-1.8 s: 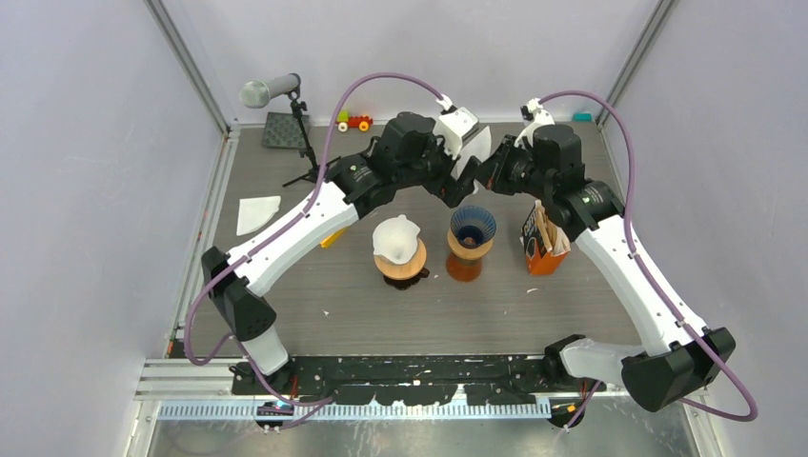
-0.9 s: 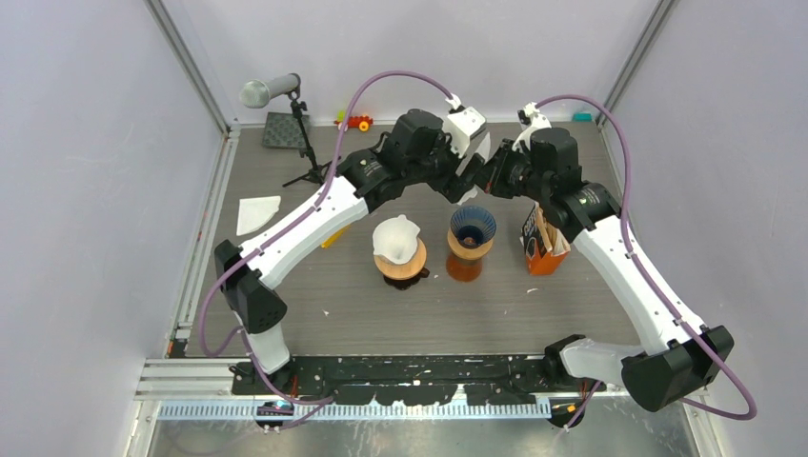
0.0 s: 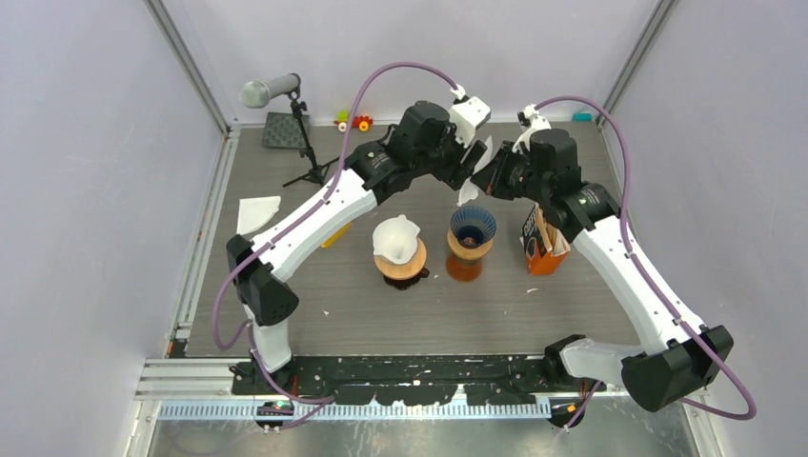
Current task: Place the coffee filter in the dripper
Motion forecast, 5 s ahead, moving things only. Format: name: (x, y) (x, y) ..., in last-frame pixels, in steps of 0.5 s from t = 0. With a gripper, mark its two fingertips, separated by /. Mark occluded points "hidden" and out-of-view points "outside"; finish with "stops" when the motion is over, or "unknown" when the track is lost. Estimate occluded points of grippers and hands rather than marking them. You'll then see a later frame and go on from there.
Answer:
white paper coffee filter: (475, 170) (474, 172) (474, 173) (473, 177) (473, 177) (472, 176) (471, 177) (470, 178) (467, 181) (462, 185) (458, 201)
robot's left gripper: (453, 152)/(474, 172) (465, 164)/(469, 167) (467, 168)/(468, 169) (469, 171)/(470, 172) (463, 166)/(464, 167) (456, 165)/(457, 165) (452, 163)/(453, 164) (453, 169)/(454, 170) (448, 163)/(449, 164) (455, 173)/(456, 174) (457, 192)/(457, 193)
robot's right gripper: (472, 179)/(472, 179) (472, 180)/(472, 180) (479, 177)/(482, 177) (478, 180)/(486, 181) (483, 181)/(488, 181) (487, 178)/(490, 178) (486, 181)/(490, 182) (485, 182)/(493, 182) (484, 183)/(493, 182) (474, 184)/(487, 183) (473, 179)/(489, 174)

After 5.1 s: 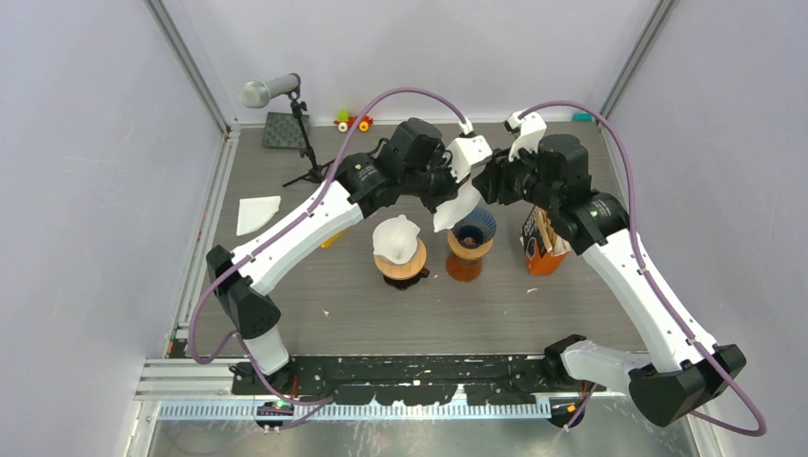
white paper coffee filter: (457, 206) (461, 211) (468, 217) (472, 218) (474, 216) (473, 214) (472, 214) (471, 217) stops
robot's left gripper: (456, 194)/(457, 195) (459, 201)/(459, 202) (463, 201)/(464, 203) (455, 194)/(469, 210) (449, 206)/(463, 219) (460, 214)/(461, 215) (466, 212)/(467, 213) (462, 215)/(462, 216) (465, 215)/(465, 216) (464, 221)/(464, 222) (464, 219)/(464, 224)
robot's right gripper: (473, 181)/(488, 176) (477, 186)/(483, 183) (488, 191)/(488, 191) (492, 201)/(492, 201) (500, 201)/(500, 201) (495, 206)/(504, 206) (498, 208)/(513, 206) (497, 210)/(511, 208) (500, 208)/(515, 207) (495, 211)/(510, 208) (495, 213)/(507, 210)

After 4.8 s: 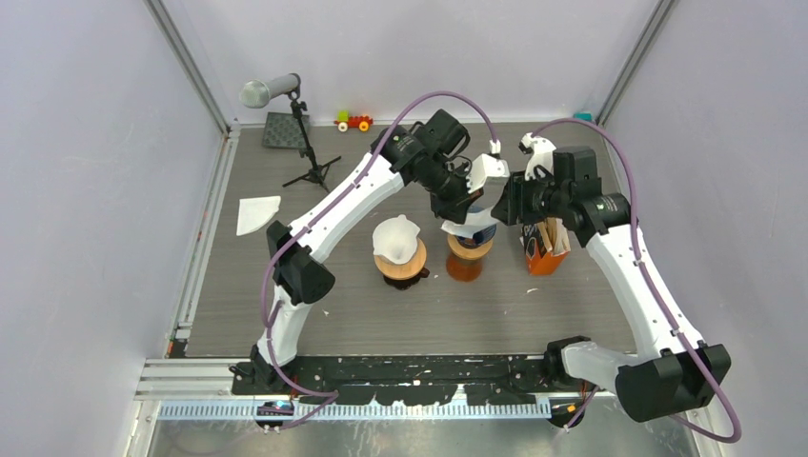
robot's left gripper: (464, 222)/(464, 223) (458, 211)/(463, 226) (450, 205)/(461, 223) (452, 211)/(457, 220) (458, 214)/(459, 215) (457, 222)/(457, 223) (454, 220)/(454, 222) (451, 208)/(456, 224) stops

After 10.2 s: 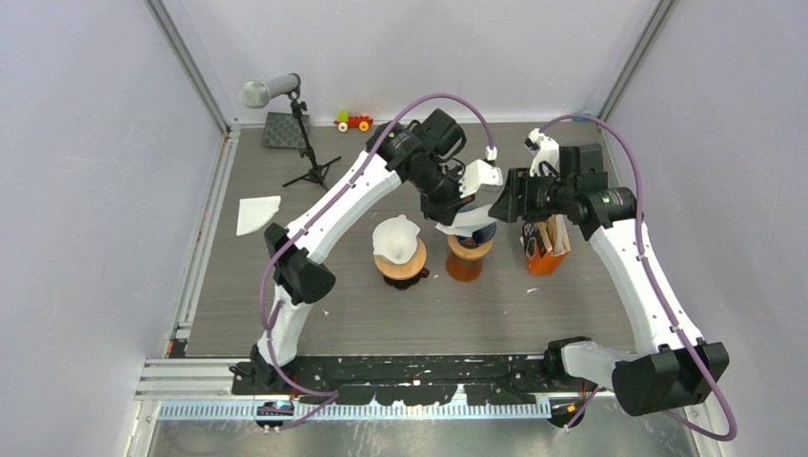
robot's left gripper: (451, 224)/(451, 225) (453, 225)/(453, 226) (453, 216)/(454, 226) (449, 211)/(462, 233) (442, 208)/(461, 228) (440, 212)/(460, 231) (442, 215)/(461, 232) (444, 205)/(463, 225) (445, 199)/(461, 221) (438, 204)/(454, 227) (438, 197)/(455, 220)
robot's right gripper: (491, 212)/(508, 211) (486, 218)/(502, 216) (485, 226)/(500, 225) (485, 225)/(499, 225) (486, 223)/(500, 223) (486, 224)/(500, 223) (486, 224)/(500, 224) (488, 208)/(506, 206) (488, 205)/(503, 200) (490, 204)/(493, 202) (498, 209)/(498, 209)

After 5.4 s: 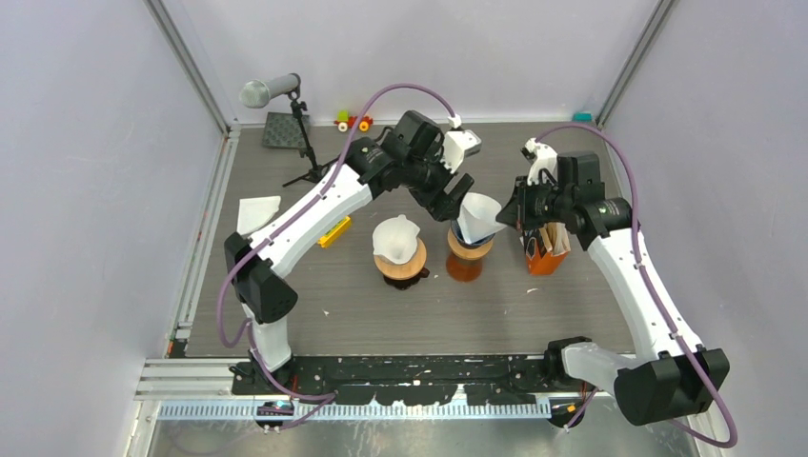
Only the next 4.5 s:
robot's left gripper: (438, 192)/(458, 215) (437, 183)/(460, 201) (445, 182)/(469, 197) (444, 201)/(468, 211) (447, 213)/(469, 220) (447, 223)/(467, 228) (449, 219)/(469, 223) stops
robot's right gripper: (498, 217)/(498, 217) (498, 215)/(498, 215) (499, 207)/(499, 207) (497, 213)/(497, 213) (496, 217)/(496, 217) (491, 217)/(496, 214) (487, 216)/(498, 213) (489, 225)/(506, 221) stops

